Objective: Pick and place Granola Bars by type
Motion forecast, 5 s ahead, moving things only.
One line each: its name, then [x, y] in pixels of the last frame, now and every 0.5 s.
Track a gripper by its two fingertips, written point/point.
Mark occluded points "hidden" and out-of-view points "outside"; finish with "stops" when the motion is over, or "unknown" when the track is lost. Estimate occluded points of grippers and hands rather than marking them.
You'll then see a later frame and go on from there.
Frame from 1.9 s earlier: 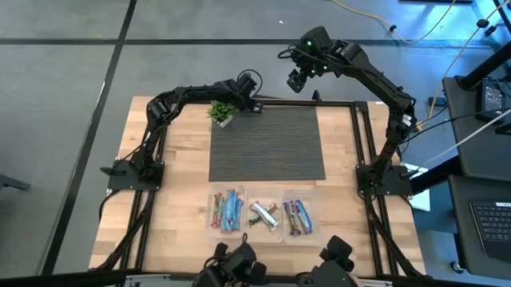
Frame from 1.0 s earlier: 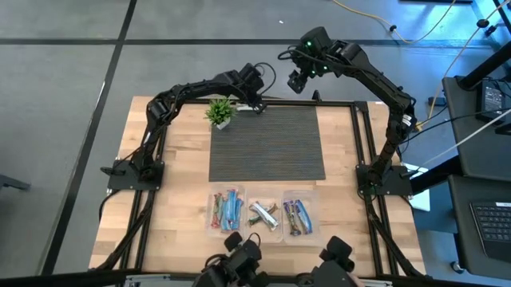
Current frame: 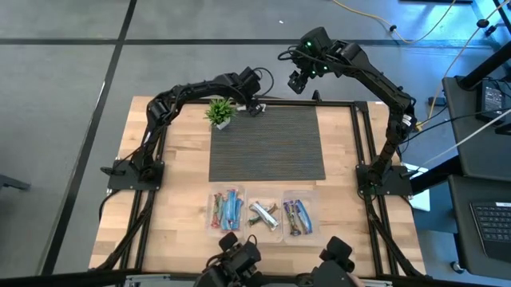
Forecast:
silver and blue granola bar: [251, 108] [251, 107] [250, 107] [249, 107] [251, 109] [254, 112] hidden hidden [279, 218] [278, 218] [275, 220]
robot's left gripper: [251, 100]/[256, 106] [248, 104]/[253, 110] [245, 102]/[249, 108] [247, 105]/[248, 106] [251, 100]/[251, 100] [257, 106]/[257, 106] [268, 143]/[268, 143] [271, 186]/[271, 186] [271, 211]/[271, 211] [270, 209]/[272, 210] [248, 177]/[254, 180]
robot's right gripper: [291, 77]/[298, 67] [291, 76]/[298, 67] [290, 76]/[298, 67] [290, 76]/[298, 67] [291, 76]/[298, 67] [298, 72]/[305, 62] [305, 66]/[312, 57] [305, 68]/[313, 60] [302, 75]/[309, 67] [303, 76]/[310, 68] [299, 87]/[304, 80]

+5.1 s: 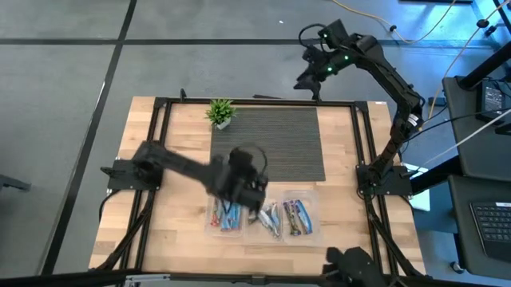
robot's left gripper: [245, 163]/[250, 166] [261, 114]/[265, 119] [249, 88]/[251, 94] [209, 110]/[211, 116] [198, 134]/[198, 139] [194, 134]/[195, 139] [196, 134]/[196, 138] [197, 136]/[197, 140] [200, 138]/[201, 142] stops
robot's right gripper: [295, 88]/[298, 81] [270, 76]/[274, 66] [273, 78]/[278, 69] [284, 113]/[288, 101] [312, 141]/[313, 129] [326, 147]/[326, 136] [332, 148]/[332, 136] [330, 147]/[330, 136] [325, 149]/[326, 138] [320, 153]/[322, 142] [320, 154]/[322, 142]

